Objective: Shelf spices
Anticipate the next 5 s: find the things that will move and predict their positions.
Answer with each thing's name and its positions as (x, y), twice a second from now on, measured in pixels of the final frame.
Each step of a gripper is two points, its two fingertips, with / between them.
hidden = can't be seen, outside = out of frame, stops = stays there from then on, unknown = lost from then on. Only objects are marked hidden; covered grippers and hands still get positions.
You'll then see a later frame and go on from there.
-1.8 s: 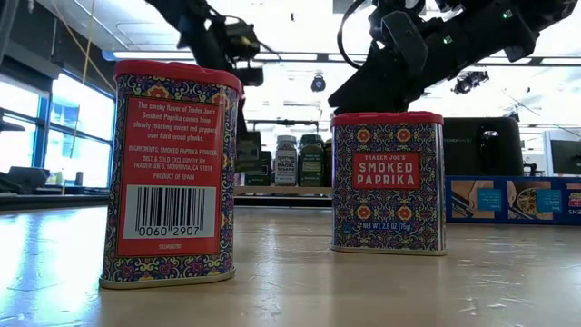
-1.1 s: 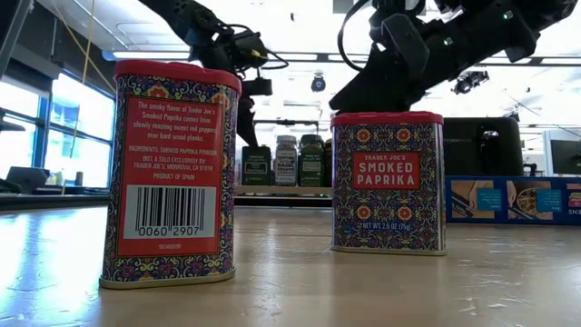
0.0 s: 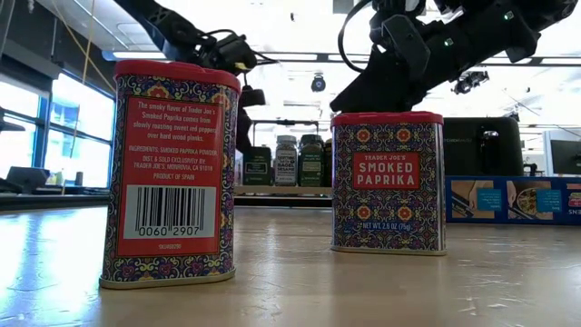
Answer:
dark green spice tin: hidden hidden hidden hidden hidden hidden hidden hidden (5, 215) (14, 218) (18, 220)
robot's left gripper: (253, 157)/(253, 157) (256, 153)/(256, 153) (203, 79)/(203, 79) (60, 24)/outside outside outside outside outside outside (86, 190)/(19, 206) (71, 112)/outside
robot's right gripper: (331, 108)/(337, 118) (331, 108)/(337, 118) (330, 106)/(336, 116) (327, 99)/(332, 109) (326, 96)/(331, 107) (326, 97)/(331, 107) (326, 97)/(331, 107) (330, 101)/(333, 112) (334, 105)/(336, 116) stops

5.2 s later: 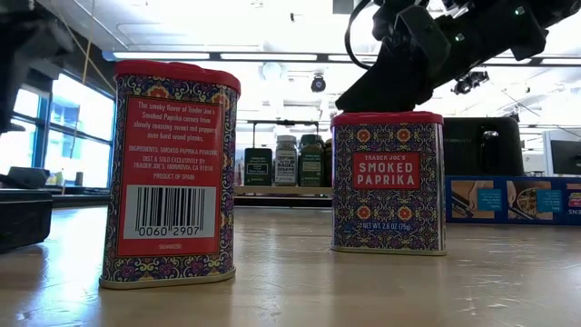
dark green spice tin: (18, 220) (41, 212) (77, 210) (100, 208) (123, 206) hidden hidden hidden hidden hidden hidden
robot's left gripper: outside (24, 193)/outside (110, 194)/(61, 224) (135, 159)/(105, 175) (96, 173)/(82, 188) (109, 199)/(106, 214) (113, 195)/(105, 209) (138, 193)/(133, 210) (150, 205)/(145, 222) (152, 206)/(146, 222) (153, 202)/(147, 215)
robot's right gripper: (337, 106)/(339, 118) (337, 110)/(339, 120) (338, 115)/(341, 125) (340, 117)/(342, 127) (255, 29)/(255, 47) (170, 138)/(179, 138) (225, 186)/(216, 178) (212, 208)/(197, 196) (206, 208)/(198, 195) (185, 152)/(186, 148) (181, 146)/(187, 144)

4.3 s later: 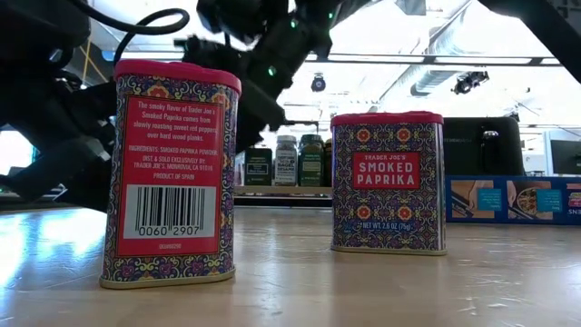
dark green spice tin: hidden hidden hidden hidden hidden hidden hidden (254, 138) (255, 146) (257, 159) (258, 164)
robot's left gripper: (151, 205)/(146, 223) (151, 208)/(142, 222) (146, 193)/(141, 204) (164, 178)/(170, 186) (141, 177)/(143, 189) (169, 151)/(179, 151) (196, 168)/(201, 169) (260, 127)/(262, 129) (263, 140)/(264, 140) (263, 143)/(264, 145) (264, 118)/(265, 120)
robot's right gripper: (199, 179)/(195, 171) (181, 146)/(188, 145) (191, 116)/(187, 117) (208, 166)/(196, 165) (231, 166)/(222, 169) (303, 186)/(292, 179) (401, 108)/(395, 103) (434, 80)/(433, 82) (428, 86)/(428, 89) stops

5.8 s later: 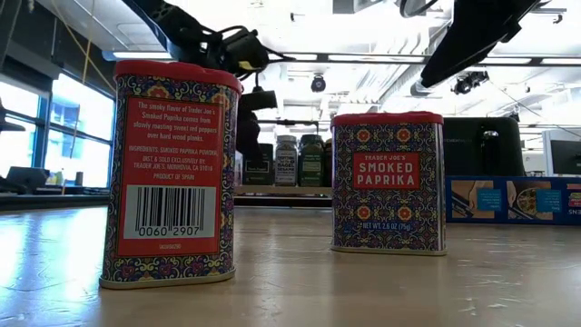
robot's left gripper: (264, 164)/(264, 165) (262, 163)/(262, 163) (244, 124)/(244, 124) (177, 8)/(177, 7) (41, 74)/(49, 41) outside outside outside outside (161, 92)/(167, 85) (214, 130)/(210, 133)
robot's right gripper: (423, 78)/(422, 85) (424, 79)/(423, 85) (422, 78)/(422, 84) (389, 37)/(389, 48) (383, 29)/(383, 38) (382, 26)/(380, 34) (379, 21)/(377, 29) (379, 22)/(376, 32) (376, 37)/(372, 42) (368, 23)/(366, 30) (360, 7)/(360, 20)

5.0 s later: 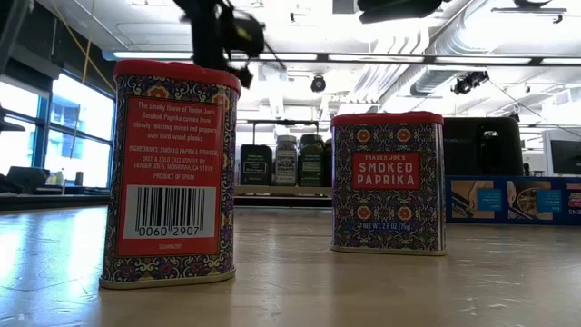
smoked paprika tin with red lid: (388, 183) (388, 183) (388, 183) (388, 183) (388, 183) (382, 183) (332, 184) (277, 185) (271, 185) stops
robot's left gripper: (214, 130)/(210, 133) (224, 157)/(217, 161) (245, 143)/(237, 149) (237, 110)/(238, 115) (220, 44)/(229, 40) (237, 55)/(255, 46) (260, 19)/outside (250, 1)/outside (274, 72)/(279, 45) (279, 133)/(283, 121) (273, 143)/(275, 135)
robot's right gripper: (360, 7)/(360, 20) (355, 9)/(358, 23) (354, 11)/(357, 25) (355, 13)/(357, 26) outside/(380, 25) (395, 64)/(367, 95) (361, 139)/(339, 148) (284, 101)/(284, 107) (372, 31)/(364, 47) (381, 24)/(378, 37) (378, 28)/(376, 40)

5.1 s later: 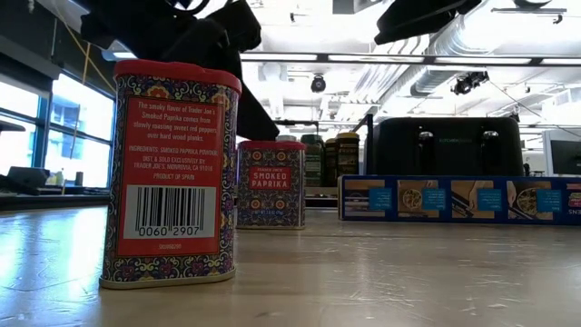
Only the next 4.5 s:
robot's left gripper: (274, 142)/(275, 135) (274, 169)/(275, 168) (283, 160)/(286, 155) (284, 158)/(286, 153) (237, 107)/(235, 104) (222, 127)/(220, 128) (227, 146)/(226, 148) (228, 143)/(225, 147) (217, 120)/(215, 120) (215, 160)/(215, 160)
robot's right gripper: (378, 28)/(376, 40) (379, 29)/(376, 41) (379, 30)/(377, 42) (379, 30)/(377, 42) (380, 31)/(377, 43) (379, 30)/(377, 42) (376, 31)/(377, 43) (370, 39)/(373, 50) stops

